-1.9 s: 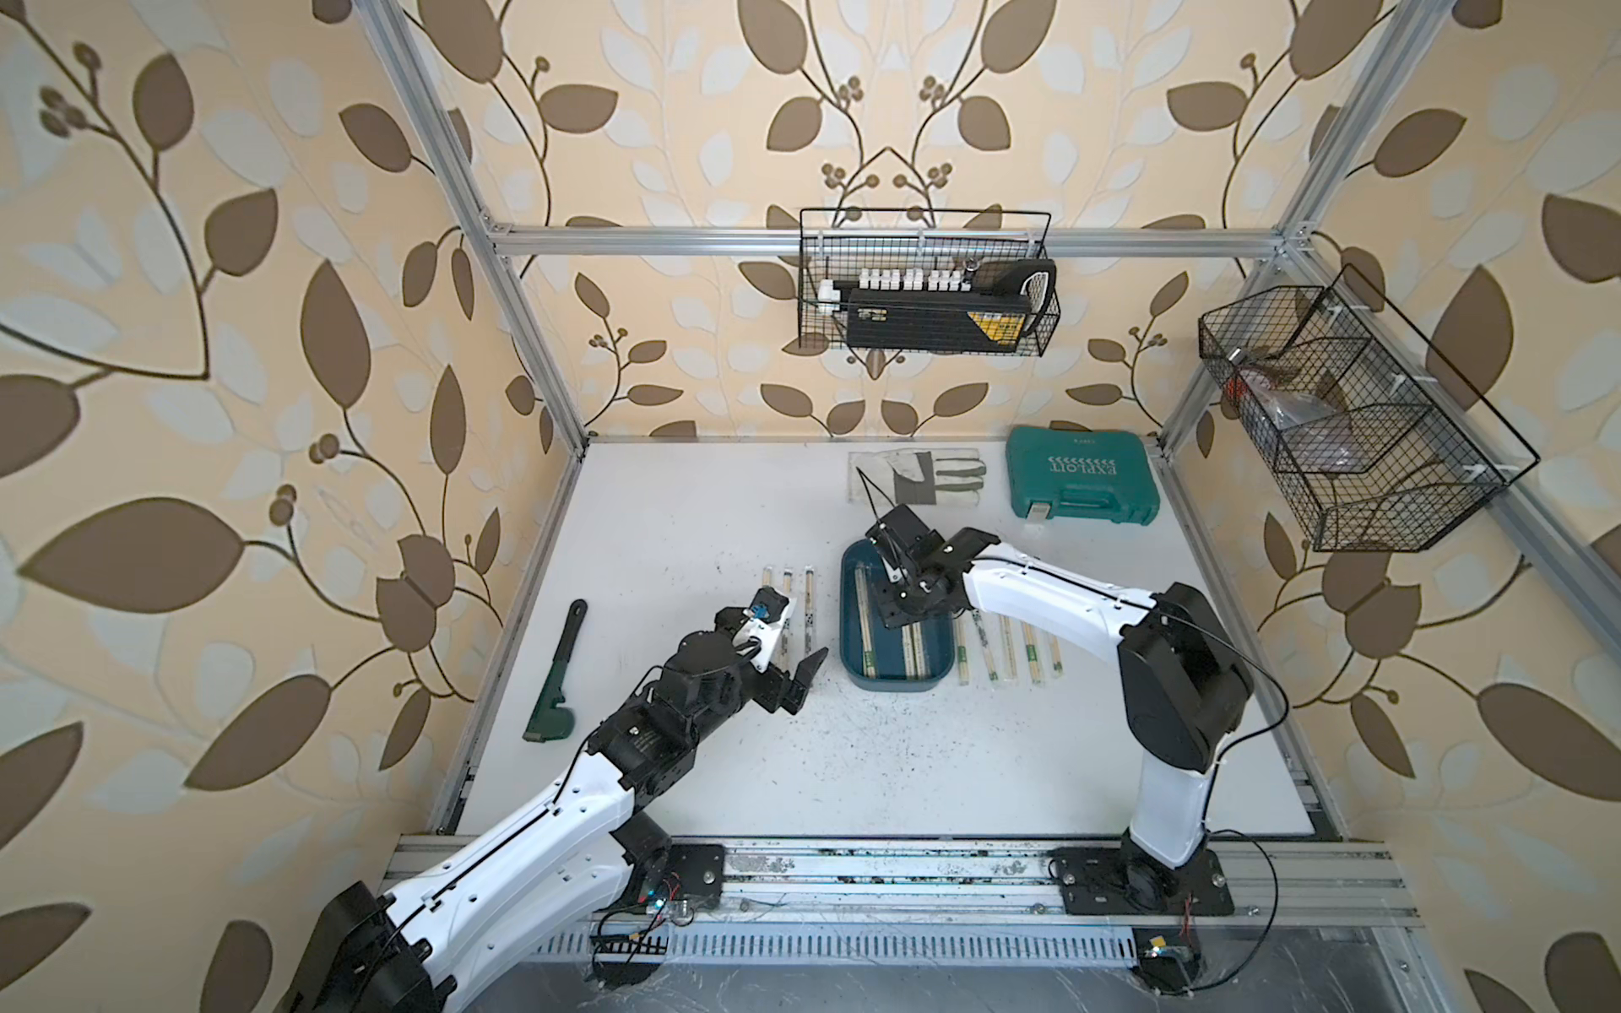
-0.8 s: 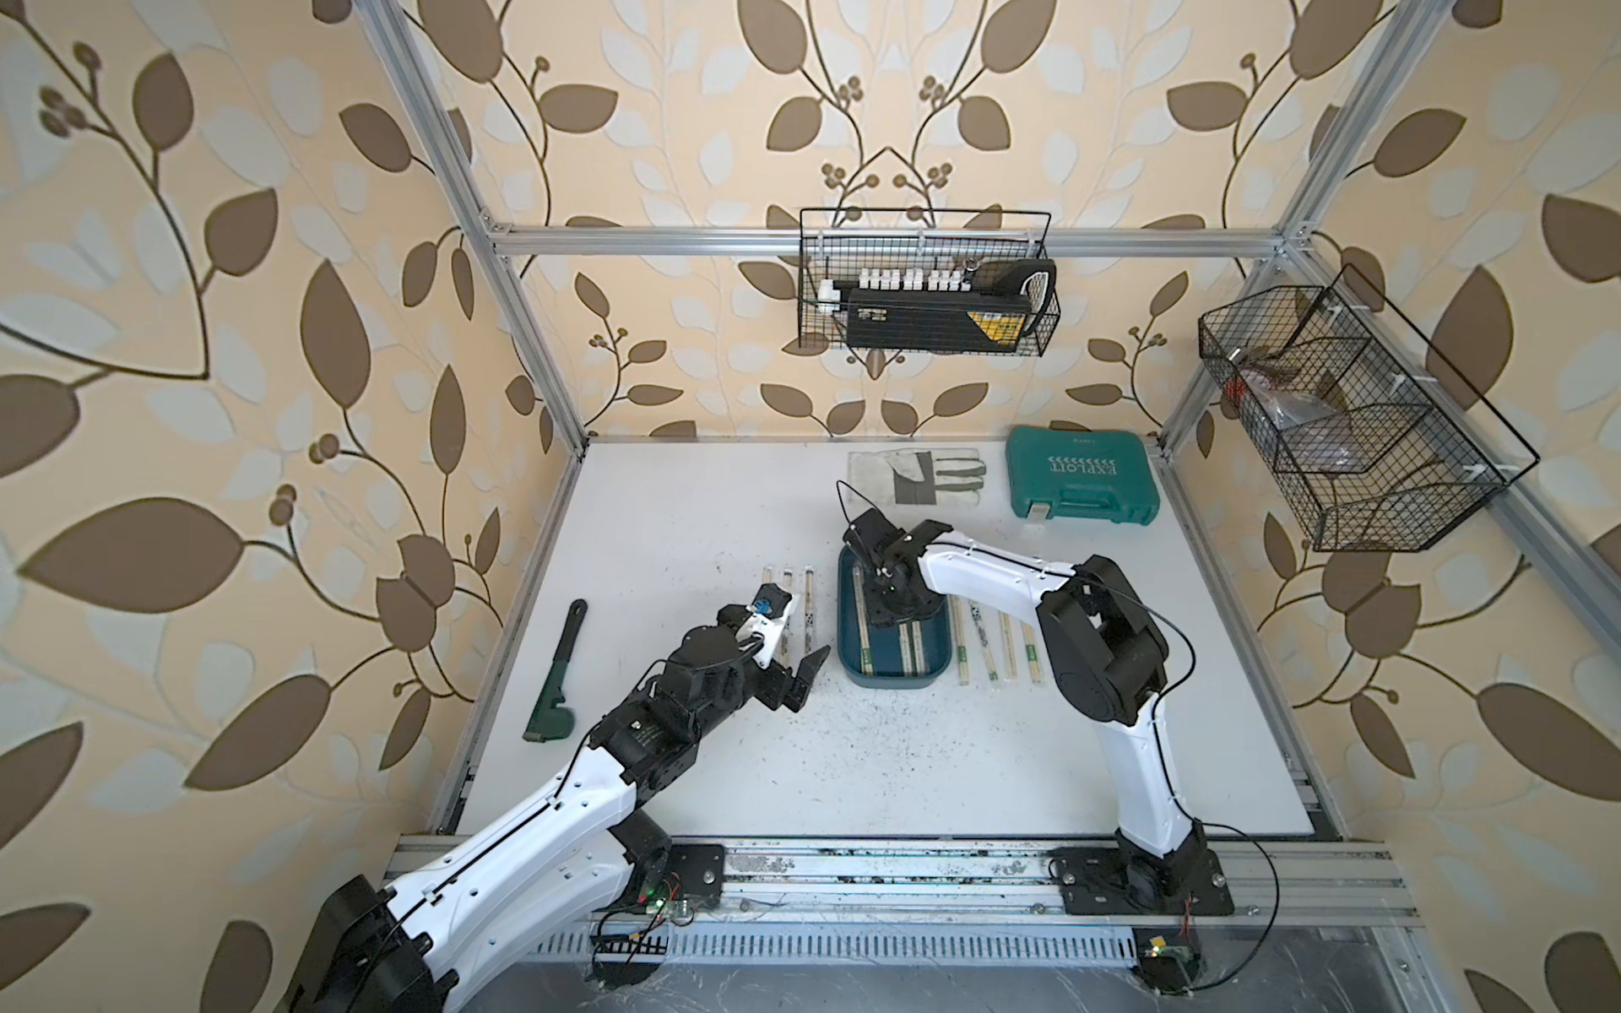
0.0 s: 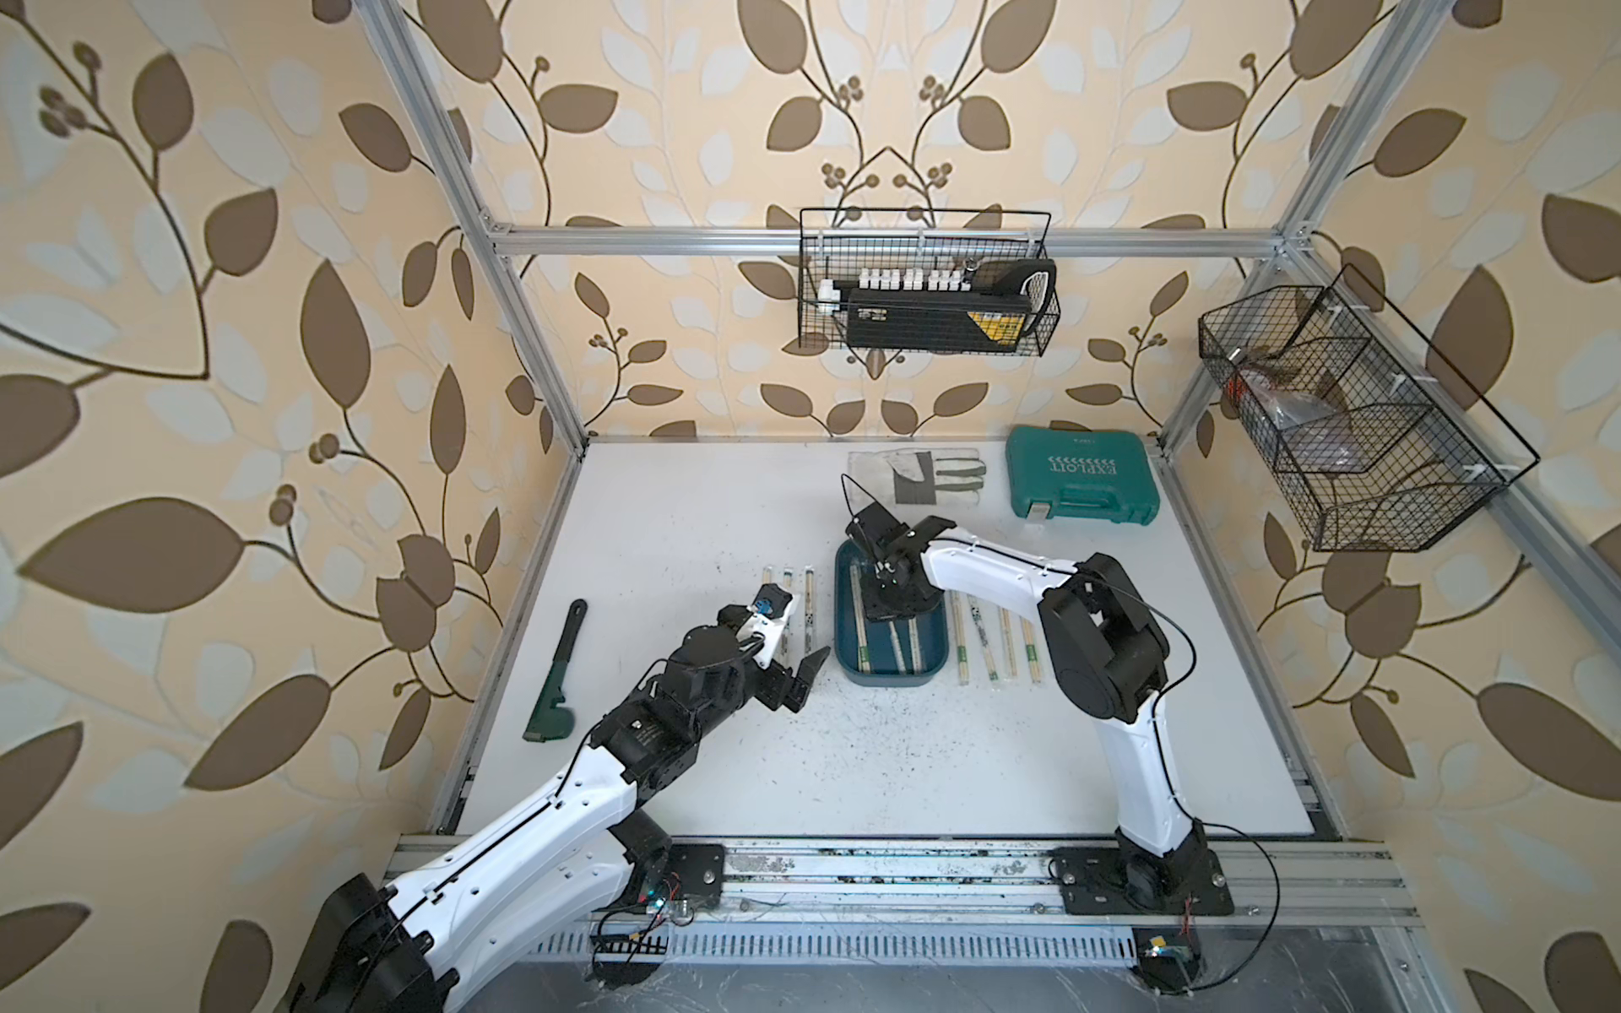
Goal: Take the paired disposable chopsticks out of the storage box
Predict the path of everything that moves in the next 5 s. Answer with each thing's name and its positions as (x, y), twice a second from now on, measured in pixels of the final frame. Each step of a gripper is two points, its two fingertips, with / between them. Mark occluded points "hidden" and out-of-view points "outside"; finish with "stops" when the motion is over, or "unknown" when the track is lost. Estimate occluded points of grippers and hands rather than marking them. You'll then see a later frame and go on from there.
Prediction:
wrapped chopstick pair: (892, 618) (899, 613) (950, 582) (1069, 608) (1079, 623) stops
robot's left gripper: (771, 612)/(826, 650) (771, 611)/(827, 650) (772, 612)/(827, 651) (773, 614)/(828, 653) (774, 614)/(829, 653) (777, 615)/(831, 654) (777, 615)/(831, 654) (777, 615)/(831, 654) (777, 615)/(831, 654) (802, 553)/(856, 564) (867, 586)/(911, 590)
robot's right gripper: (886, 611)/(891, 611) (892, 598)/(896, 597) (932, 524)/(936, 524) (1068, 583)/(1074, 584) (1073, 603)/(1080, 604) (1072, 610)/(1081, 610) (1071, 614)/(1082, 614) (1065, 614)/(1074, 615) (1062, 613)/(1080, 615) (1040, 551)/(1075, 554) (974, 647)/(1015, 631)

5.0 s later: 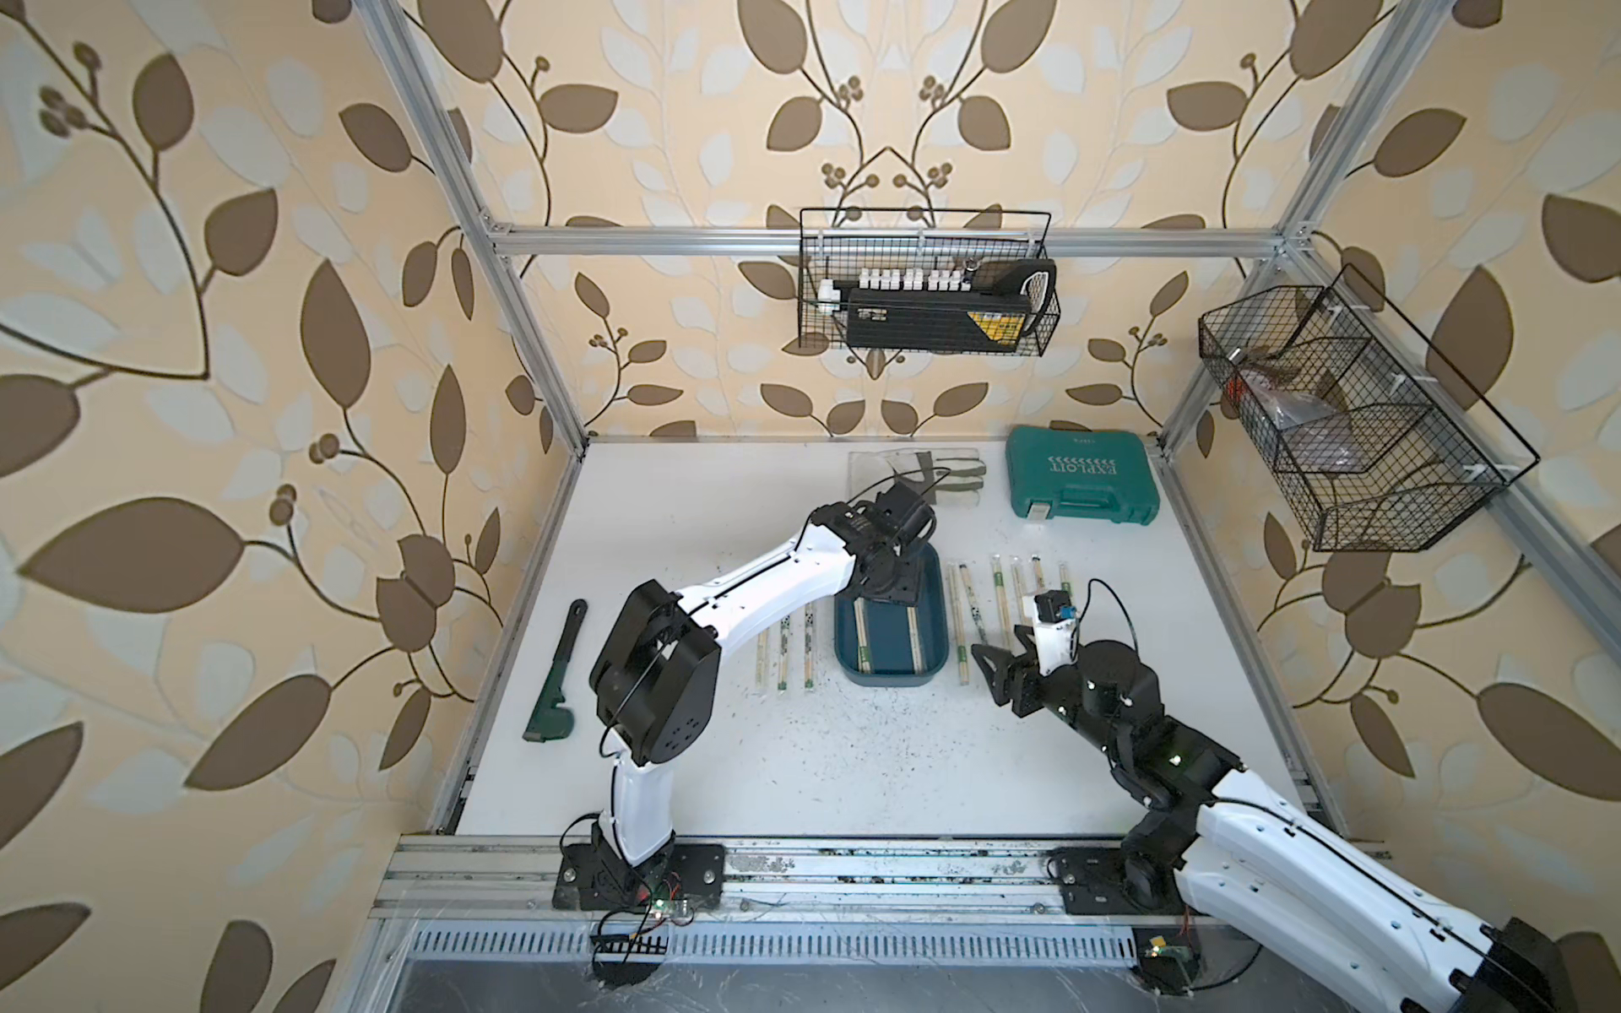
robot's left gripper: (867, 586)/(911, 590) (883, 598)/(925, 601) (879, 615)/(919, 618) (883, 617)/(913, 619) (885, 615)/(903, 617) (882, 617)/(901, 618) (887, 612)/(892, 612) (891, 575)/(898, 576) (881, 608)/(902, 611) stops
robot's right gripper: (974, 647)/(1015, 631) (1013, 620)/(1059, 611) (1008, 624)/(1054, 614) (1005, 623)/(1052, 614) (1009, 620)/(1057, 612) stops

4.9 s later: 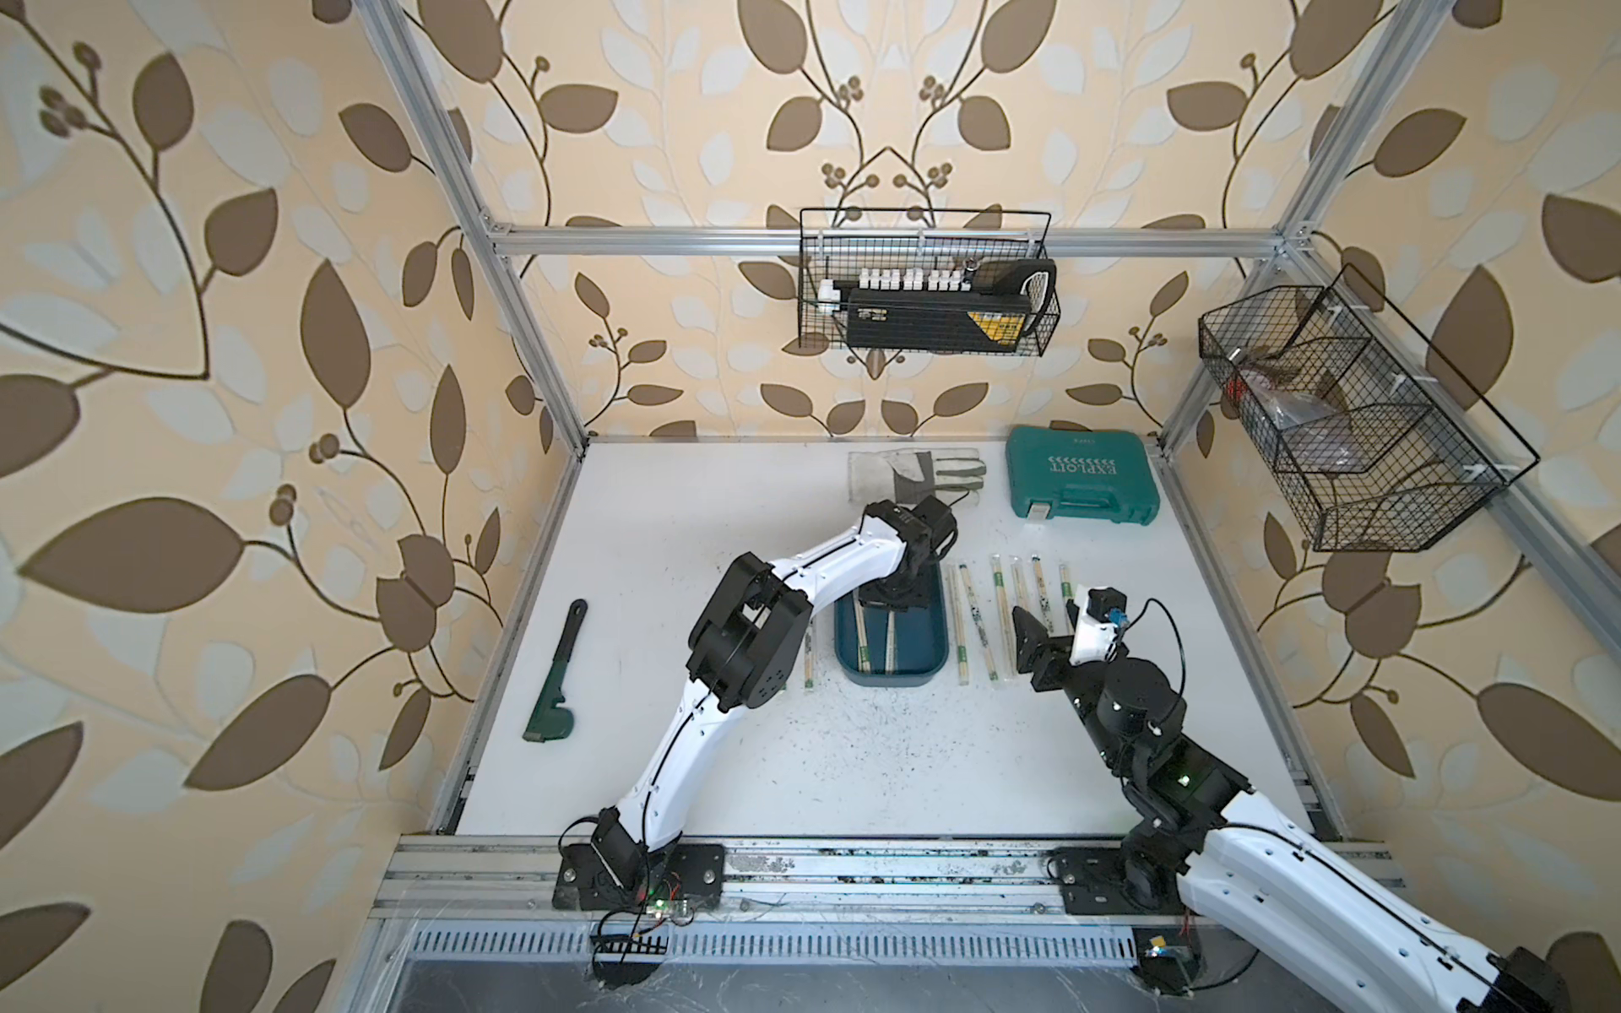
robot's left gripper: (892, 606)/(894, 606) (895, 599)/(897, 599) (887, 588)/(917, 591) (880, 597)/(908, 602) (896, 597)/(898, 597) (896, 599)/(897, 599) (900, 565)/(902, 565) (867, 588)/(886, 589) (854, 605)/(872, 605) (858, 606)/(870, 606) (869, 601)/(871, 601)

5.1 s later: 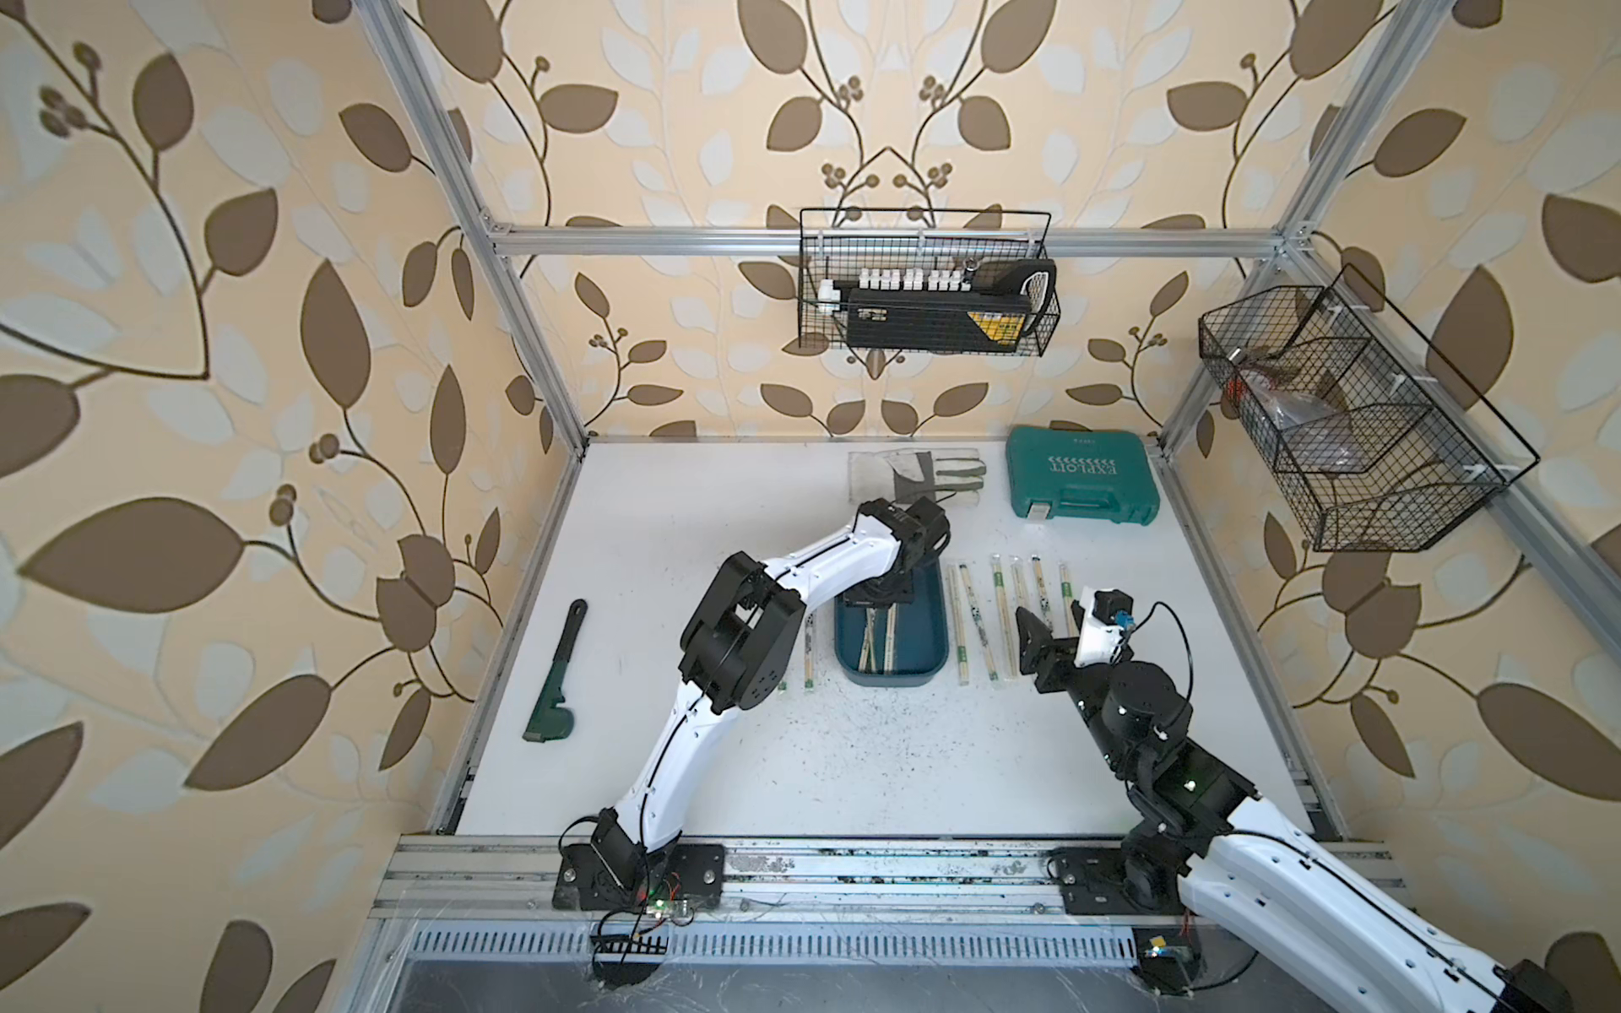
wrapped chopstick pair: (871, 615) (873, 608) (874, 600) (813, 603) (744, 626) (734, 636) (740, 638) (740, 638) (740, 638) hidden hidden
robot's left gripper: (869, 601)/(871, 601) (875, 583)/(877, 583) (878, 572)/(879, 572) (811, 551)/(812, 551) (748, 609)/(750, 609) (738, 615)/(740, 615) (737, 618)/(748, 618) (732, 604)/(756, 604) (841, 553)/(867, 556) (869, 595)/(891, 599) (864, 604)/(884, 609)

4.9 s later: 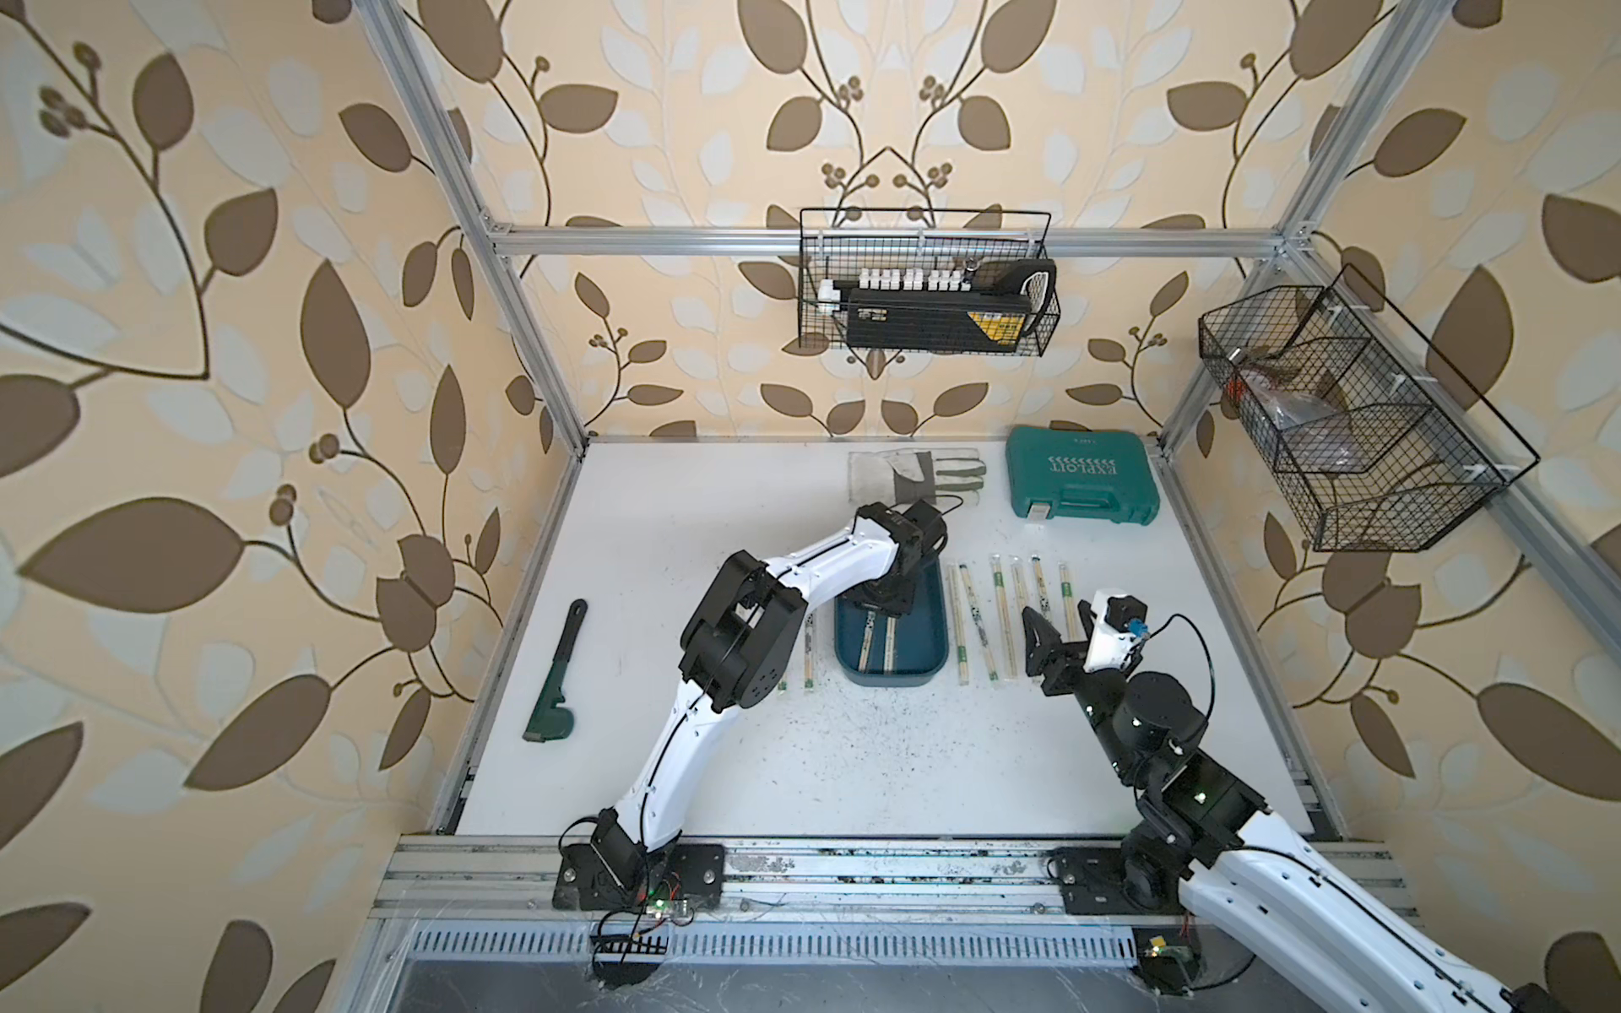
wrapped chopstick pair: (871, 618) (871, 618) (871, 618) (871, 618) (869, 608) (784, 612) (720, 641) (714, 641) (714, 641) (714, 641) hidden
robot's left gripper: (864, 605)/(884, 609) (864, 600)/(886, 604) (869, 598)/(884, 600) (877, 598)/(878, 599) (874, 578)/(876, 578) (799, 560)/(801, 560) (715, 618)/(717, 618) (719, 616)/(721, 616) (711, 616)/(724, 616) (708, 593)/(732, 593) (844, 539)/(874, 541)

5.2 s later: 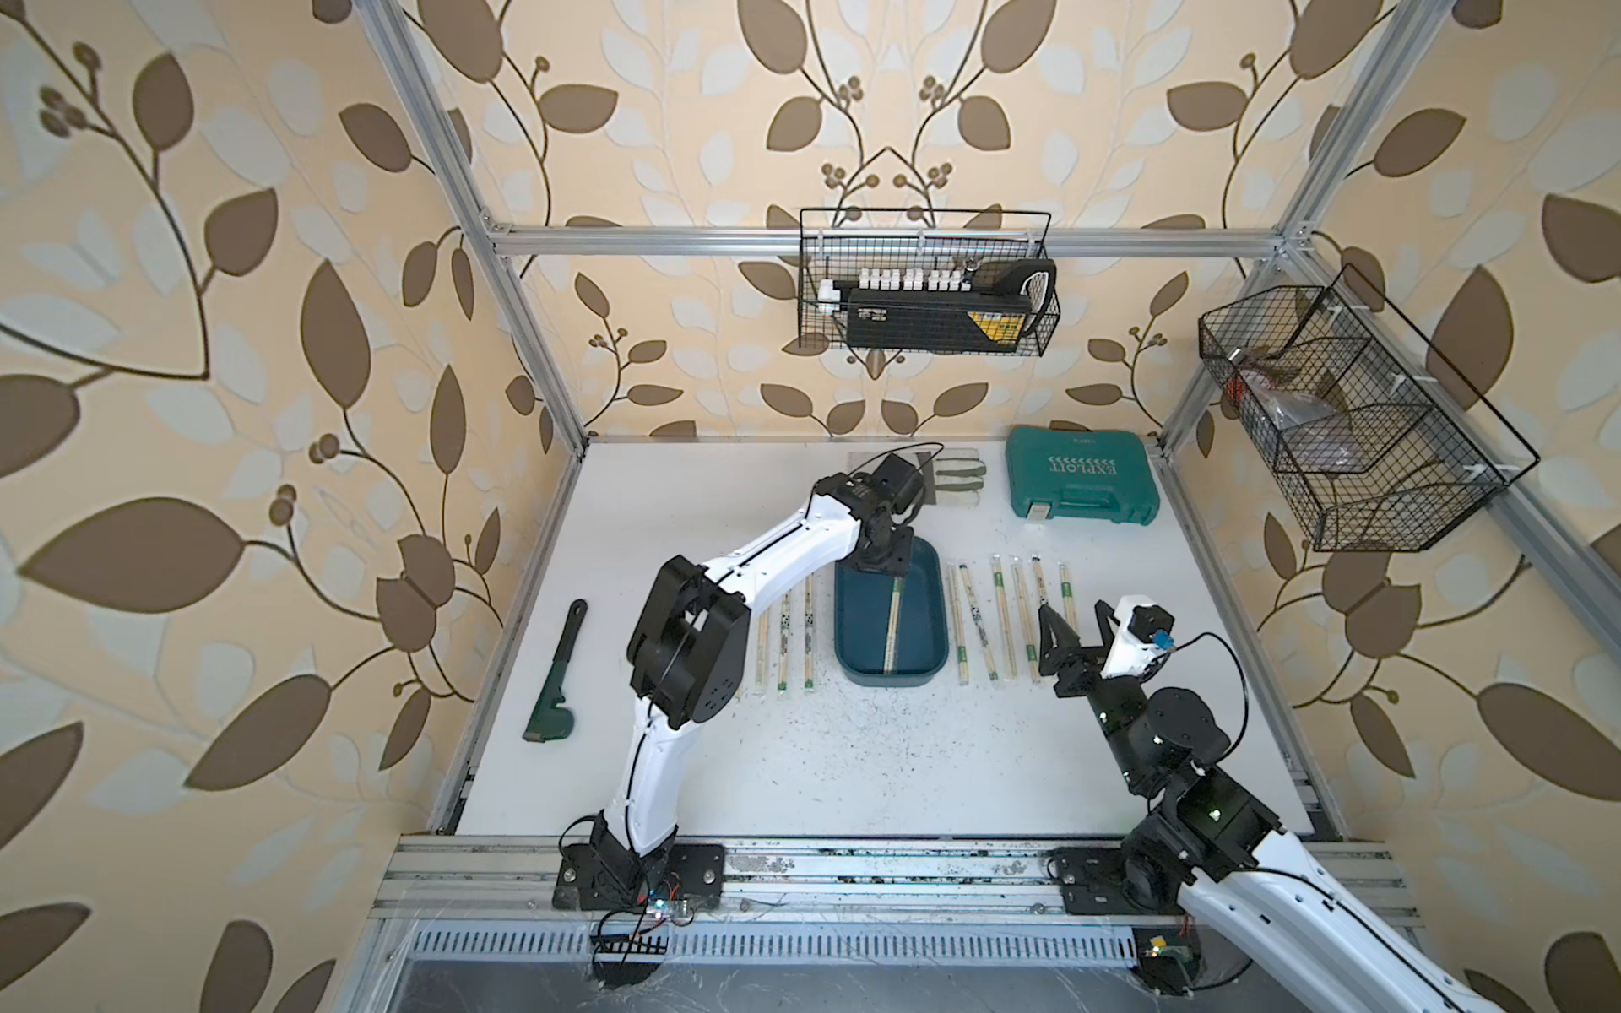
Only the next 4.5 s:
wrapped chopstick pair: (892, 618) (892, 618) (891, 618) (885, 619) (869, 624) (859, 626) (859, 626) (862, 627) (877, 630) (889, 628)
robot's left gripper: (869, 560)/(897, 563) (880, 583)/(907, 586) (892, 585)/(905, 587) (897, 583)/(898, 583) (869, 548)/(877, 549) (828, 567)/(834, 567) (763, 629)/(805, 637) stops
robot's right gripper: (1042, 609)/(1095, 606) (1042, 609)/(1094, 607) (1041, 610)/(1093, 607) (1040, 610)/(1092, 607) (963, 551)/(1004, 548) (911, 571)/(950, 565) (855, 609)/(885, 604) (856, 627)/(879, 623) (868, 617)/(873, 616) (881, 597)/(884, 597)

